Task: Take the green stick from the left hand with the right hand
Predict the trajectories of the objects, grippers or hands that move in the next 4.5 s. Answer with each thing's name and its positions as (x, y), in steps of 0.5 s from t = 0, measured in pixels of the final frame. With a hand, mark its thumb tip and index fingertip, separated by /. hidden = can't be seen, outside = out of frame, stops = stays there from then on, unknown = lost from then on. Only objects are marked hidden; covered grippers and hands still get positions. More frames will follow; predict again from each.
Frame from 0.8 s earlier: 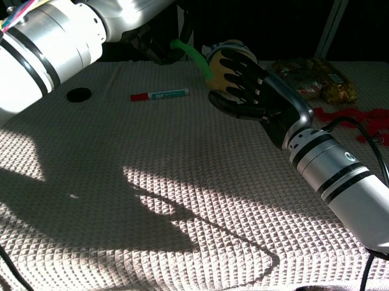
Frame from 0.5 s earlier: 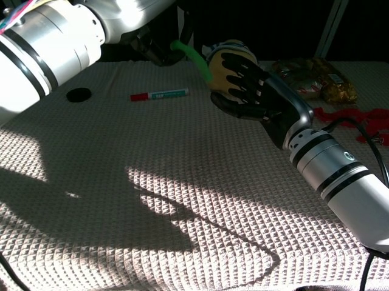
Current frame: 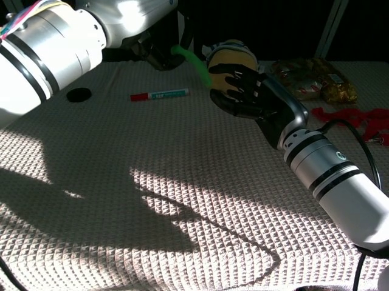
green flexible stick: (195, 62) (195, 66) (196, 66) (196, 68) (196, 69) (197, 71) (200, 72) (203, 69) (221, 62) (286, 47)
left robot hand: (181, 58)/(184, 47) (182, 62)/(185, 51) (183, 62)/(186, 52) (185, 64)/(188, 53) (184, 65)/(187, 55) (184, 68)/(187, 57) (185, 71)/(187, 60) (183, 70)/(185, 59) (170, 65)/(171, 54) (129, 59)/(129, 47)
right robot hand: (212, 93)/(210, 70) (213, 92)/(210, 78) (212, 92)/(210, 81) (211, 93)/(209, 83) (209, 96)/(208, 85) (209, 97)/(210, 87) (213, 92)/(213, 81) (224, 82)/(223, 73) (251, 68)/(251, 60) (313, 44)/(316, 33)

